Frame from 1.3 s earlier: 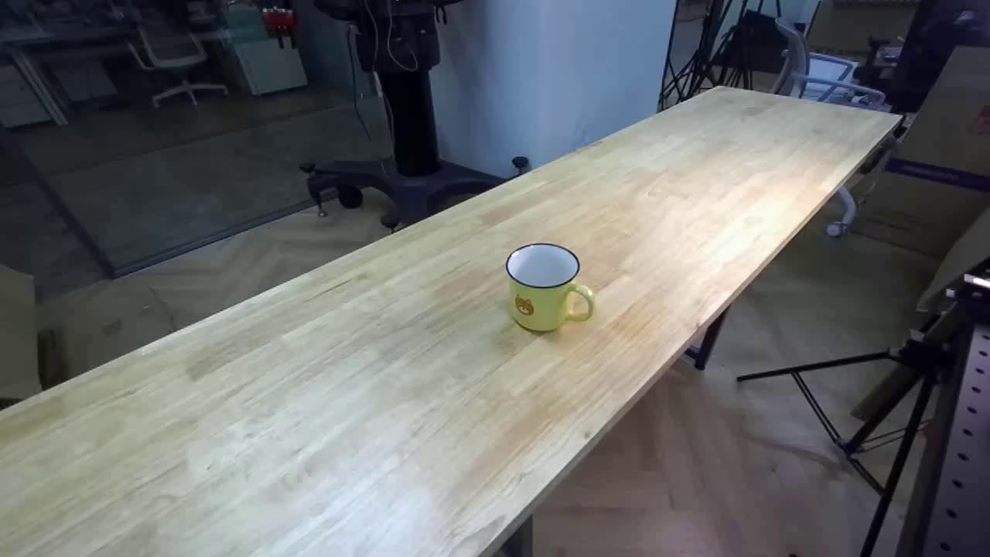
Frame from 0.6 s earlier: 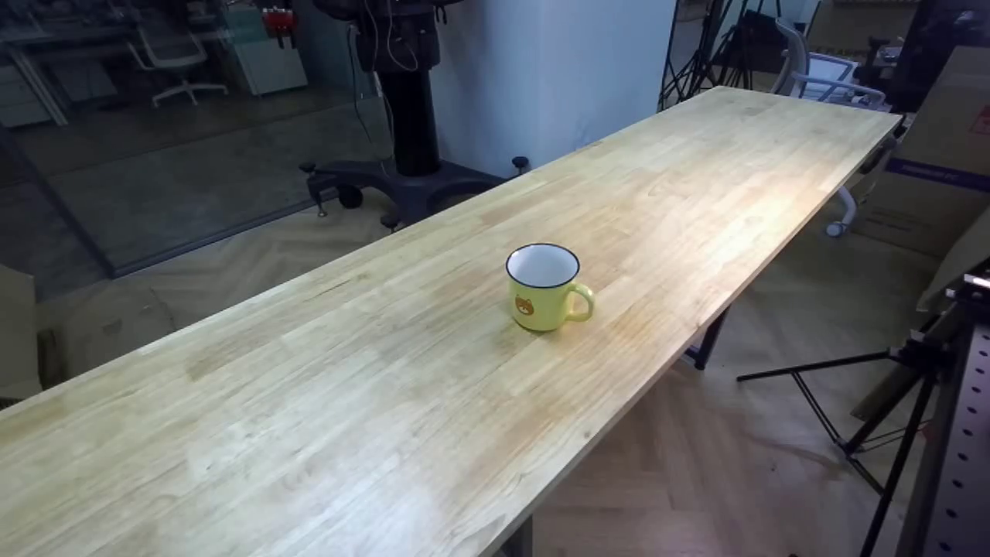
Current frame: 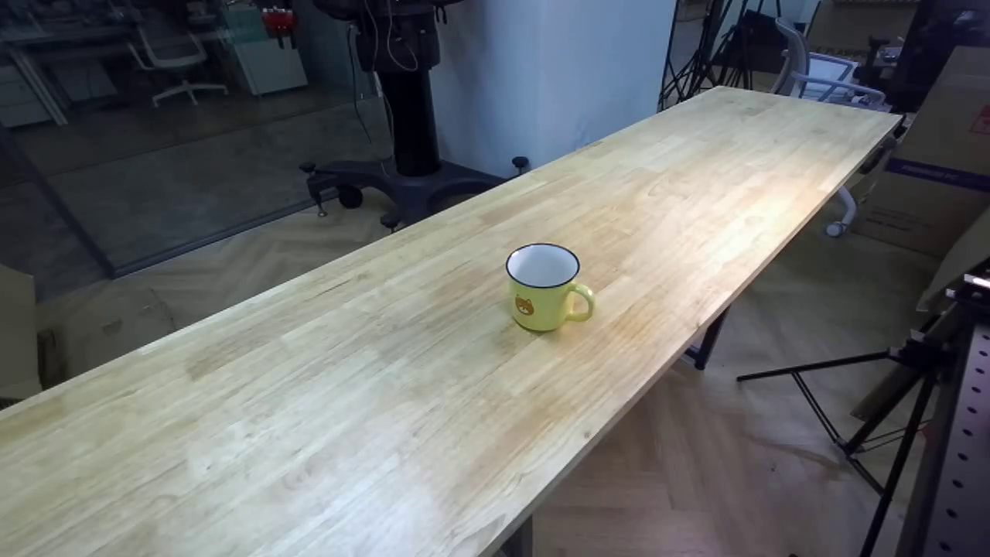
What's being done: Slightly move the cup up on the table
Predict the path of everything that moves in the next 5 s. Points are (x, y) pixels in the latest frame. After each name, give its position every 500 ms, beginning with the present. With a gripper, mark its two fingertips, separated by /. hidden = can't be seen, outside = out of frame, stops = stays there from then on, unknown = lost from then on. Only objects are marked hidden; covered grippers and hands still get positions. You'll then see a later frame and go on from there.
gripper: outside outside (565, 70)/(511, 88) (568, 108)/(516, 141) (571, 134)/(520, 165) (565, 180)/(522, 218) (562, 226)/(524, 266) (561, 265)/(525, 307) (563, 272)/(532, 314) (559, 277)/(536, 315) (547, 288)/(538, 305)

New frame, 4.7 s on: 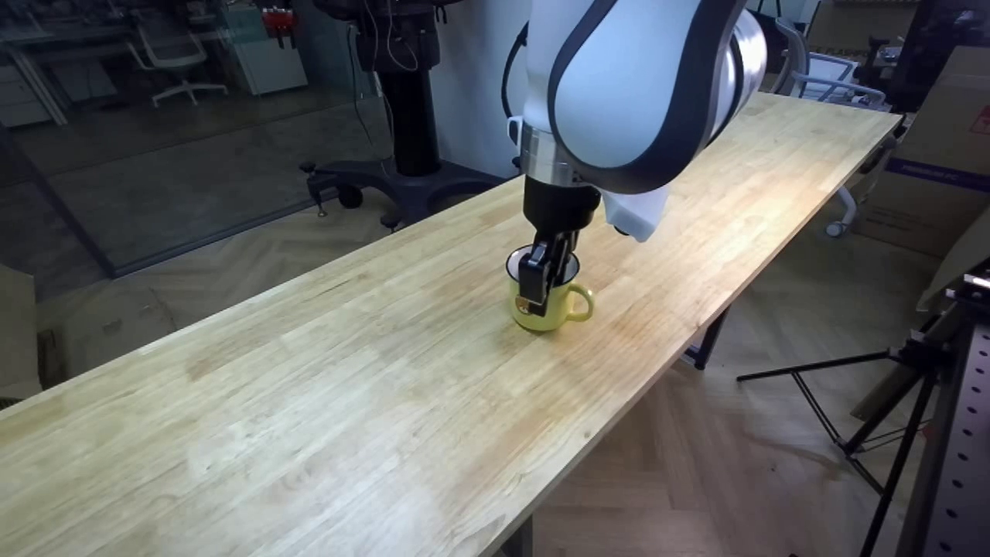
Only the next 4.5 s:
yellow mug with bear print: (546, 288) (549, 287) (552, 286) (560, 275) (568, 265) (553, 243) (538, 232) stops
gripper: (554, 284)/(538, 312) (541, 293)/(538, 299) (540, 292)/(538, 297) (548, 291)/(545, 296) (555, 267)/(552, 272) (540, 244)/(537, 248) (525, 236)/(522, 240) (523, 228)/(513, 240) (527, 195)/(501, 224) (543, 172)/(506, 206)

